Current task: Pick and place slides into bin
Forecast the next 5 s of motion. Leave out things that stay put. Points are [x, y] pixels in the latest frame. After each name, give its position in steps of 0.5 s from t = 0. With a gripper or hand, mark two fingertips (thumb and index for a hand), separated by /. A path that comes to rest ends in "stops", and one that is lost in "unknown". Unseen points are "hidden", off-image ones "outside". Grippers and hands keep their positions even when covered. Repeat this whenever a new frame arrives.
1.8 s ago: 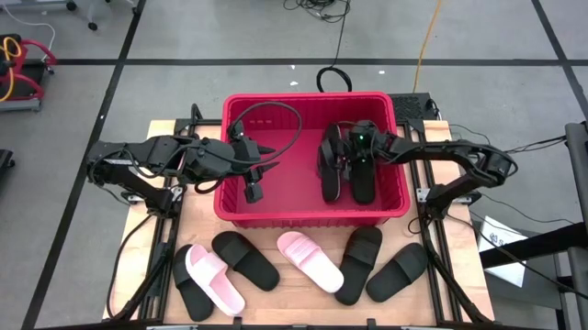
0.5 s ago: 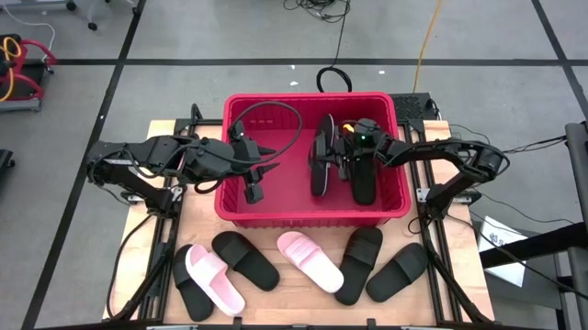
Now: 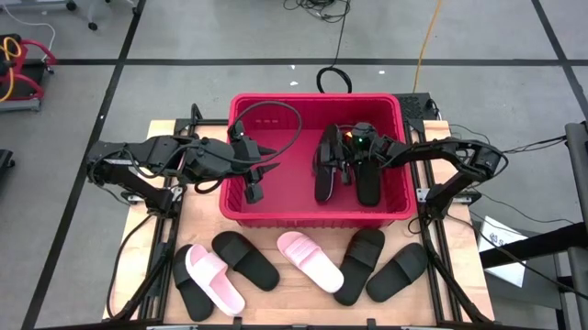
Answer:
human hand: outside outside outside outside outside outside outside outside outside [67, 256]/[73, 262] [126, 168]/[130, 175]
robot's left gripper: [277, 152]/[280, 163] [277, 152]/[280, 163] [276, 152]/[280, 164] [276, 152]/[280, 164] [277, 154]/[280, 165] [277, 154]/[280, 165] [275, 155]/[278, 166] [278, 147]/[281, 157] [291, 143]/[295, 151] [309, 142]/[313, 149] [320, 144]/[324, 150]
robot's right gripper: [321, 163]/[321, 163] [321, 164]/[321, 162] [323, 170]/[323, 162] [330, 174]/[331, 167] [331, 178]/[330, 171] [330, 177]/[329, 170] [335, 172]/[336, 165] stops

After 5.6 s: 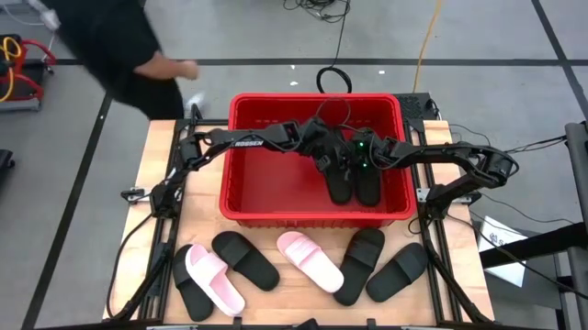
black flip-flop: [336, 168] [336, 168] [336, 168] [336, 167] [335, 166] [330, 165] [323, 162] [326, 161] [329, 165] stops
human hand: [196, 63]/[198, 72] [244, 45]/[241, 53] outside outside outside [456, 10]/[450, 15] [483, 13]/[479, 19] [483, 17]/[490, 25] outside outside outside
robot's left gripper: [323, 149]/[327, 154] [325, 151]/[330, 156] [325, 148]/[330, 153] [327, 151]/[327, 151] [322, 153]/[322, 153] [320, 148]/[320, 148] [323, 147]/[323, 147] [321, 143]/[321, 143] [325, 151]/[325, 151] [329, 151]/[329, 151] [325, 148]/[331, 150]
robot's right gripper: [334, 168]/[336, 161] [334, 168]/[336, 161] [334, 168]/[336, 161] [334, 168]/[336, 161] [338, 165]/[341, 156] [342, 160]/[345, 151] [347, 154]/[350, 144] stops

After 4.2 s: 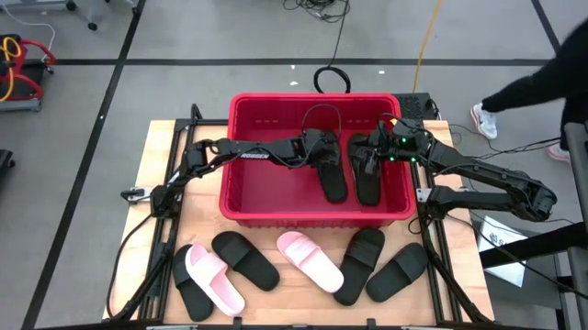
robot's left gripper: [325, 151]/[325, 151] [327, 149]/[329, 150] [325, 147]/[332, 150] [317, 128]/[324, 134] [281, 142]/[288, 150] [252, 181]/[258, 190] [231, 239]/[236, 248] [217, 263]/[224, 272] [212, 278]/[219, 286] [213, 276]/[220, 283] [213, 273]/[221, 280]
robot's right gripper: [348, 153]/[351, 143] [348, 153]/[351, 143] [348, 153]/[351, 143] [352, 150]/[355, 141] [354, 155]/[356, 146] [355, 164]/[355, 155] [355, 168]/[355, 159] stops

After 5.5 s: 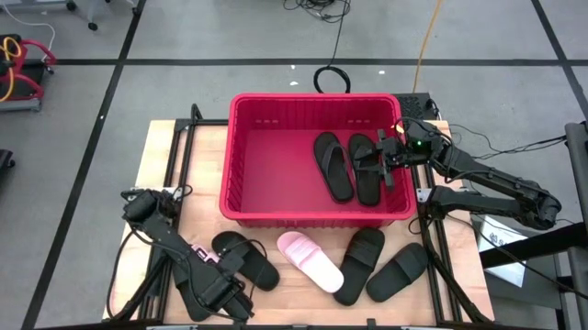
robot's left gripper: [207, 271]/[214, 278] [206, 272]/[213, 279] [207, 275]/[210, 278] [209, 275]/[212, 278] [208, 263]/[216, 267] [201, 253]/[208, 257] [198, 259]/[204, 262] [194, 260]/[200, 263] [196, 263]/[202, 265] [201, 267]/[206, 269] [200, 265]/[206, 267]

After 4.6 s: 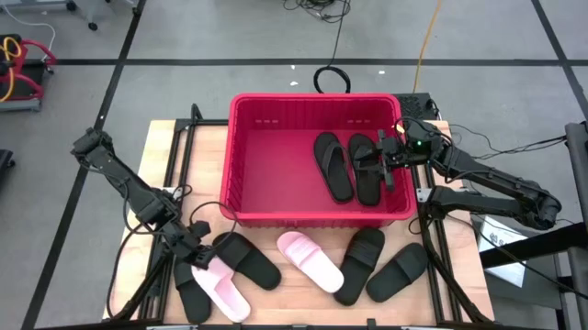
pink slide: [220, 285] [222, 288] [224, 291] [225, 291] [221, 284] [227, 282] [237, 257] [250, 209] [264, 173] [272, 155] [267, 158]
robot's left gripper: [201, 268]/[206, 270] [201, 266]/[207, 268] [208, 274]/[213, 277] [211, 275]/[212, 275] [213, 272]/[213, 272] [214, 272]/[214, 272] [219, 250]/[219, 250] [227, 195]/[227, 195] [251, 162]/[251, 162] [261, 149]/[261, 149] [256, 150]/[256, 150]

